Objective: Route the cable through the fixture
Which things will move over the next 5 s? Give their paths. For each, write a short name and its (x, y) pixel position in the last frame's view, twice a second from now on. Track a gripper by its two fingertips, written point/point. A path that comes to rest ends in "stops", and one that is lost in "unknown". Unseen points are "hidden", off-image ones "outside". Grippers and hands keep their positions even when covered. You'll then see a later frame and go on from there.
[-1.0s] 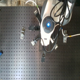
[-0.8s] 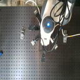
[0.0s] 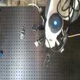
white cable with colored bands: (50, 29) (50, 29) (50, 29) (51, 31) (50, 32) (49, 31) (48, 29) stops
robot's right gripper: (49, 33)/(50, 32) (49, 34)/(50, 33) (49, 33)/(49, 32) (49, 34)/(49, 34) (48, 38)/(49, 37) (44, 35)/(45, 34) (45, 33)/(46, 32) (47, 34)/(47, 34) (46, 33)/(46, 32) (45, 32)/(46, 31) (46, 30)/(46, 29)

